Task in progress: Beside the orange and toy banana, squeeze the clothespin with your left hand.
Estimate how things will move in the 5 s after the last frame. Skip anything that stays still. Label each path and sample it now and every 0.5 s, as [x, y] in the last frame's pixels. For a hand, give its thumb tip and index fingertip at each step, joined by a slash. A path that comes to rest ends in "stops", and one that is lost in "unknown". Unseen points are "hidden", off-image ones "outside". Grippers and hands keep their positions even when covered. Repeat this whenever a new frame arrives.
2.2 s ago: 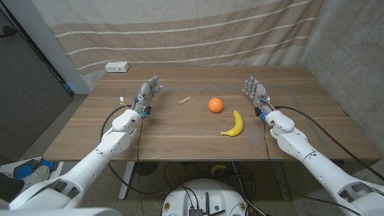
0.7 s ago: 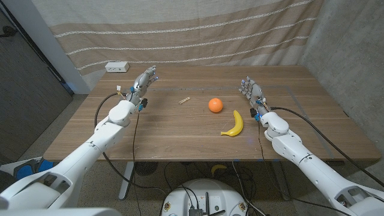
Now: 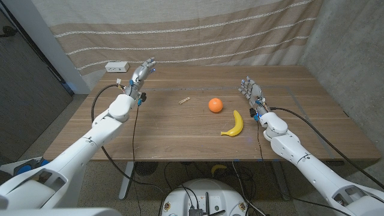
left hand: [155, 70]/[154, 58] [157, 60]/[155, 55] [161, 60]/[158, 53] [165, 59]/[161, 52] [169, 60]/[164, 52] [173, 63]/[168, 56] [175, 68]/[171, 60] [176, 72]/[171, 63] [176, 77]/[172, 66] [175, 80]/[171, 72] [174, 82]/[169, 74]
right hand: [248, 77]/[242, 80] [248, 77]/[242, 80] [249, 77]/[243, 80] [250, 77]/[244, 80] [251, 77]/[245, 80] [252, 78]/[246, 80] [252, 78]/[246, 81] [253, 79]/[247, 82] stops

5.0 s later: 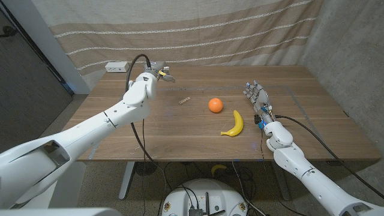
left hand: [174, 82]/[169, 74] [173, 84]/[169, 77] [175, 87]/[169, 80] [175, 90]/[170, 83] [175, 93]/[171, 86] [175, 95]/[171, 89] [176, 97]/[172, 91] [177, 99]/[174, 93] [179, 100]/[175, 94] [180, 101]/[177, 96] [181, 102]/[178, 97]
right hand: [255, 80]/[248, 83] [256, 80]/[248, 83] [256, 81]/[248, 84] [257, 81]/[249, 84] [258, 82]/[250, 85] [259, 83]/[251, 86] [260, 84]/[252, 86] stops

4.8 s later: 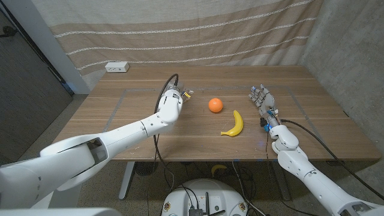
right hand: [262, 85]/[253, 88] [263, 85]/[254, 88] [263, 86]/[254, 88] [264, 86]/[255, 88] [265, 85]/[255, 88] [266, 85]/[257, 88] [268, 86]/[259, 88] [271, 85]/[261, 88] stops

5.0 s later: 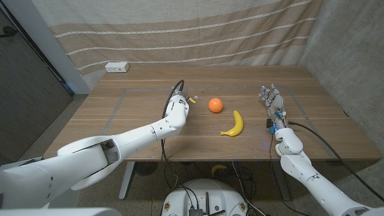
wooden clothespin: hidden hidden hidden [184, 92] [185, 86] [185, 82] [184, 78] [183, 76] stops
left hand: [182, 103]/[181, 100] [182, 103]/[180, 100] [181, 100]/[179, 98] [182, 95]/[181, 93] [184, 90]/[181, 88] [184, 86]/[181, 83] [183, 84]/[181, 81] [182, 82]/[180, 80] stops
right hand: [273, 85]/[263, 86] [273, 84]/[263, 86] [272, 84]/[263, 86] [271, 83]/[262, 86] [269, 83]/[260, 86] [266, 83]/[257, 86] [264, 83]/[255, 85] [262, 82]/[253, 85] [260, 81]/[251, 84] [258, 79]/[250, 82] [256, 78]/[248, 81]

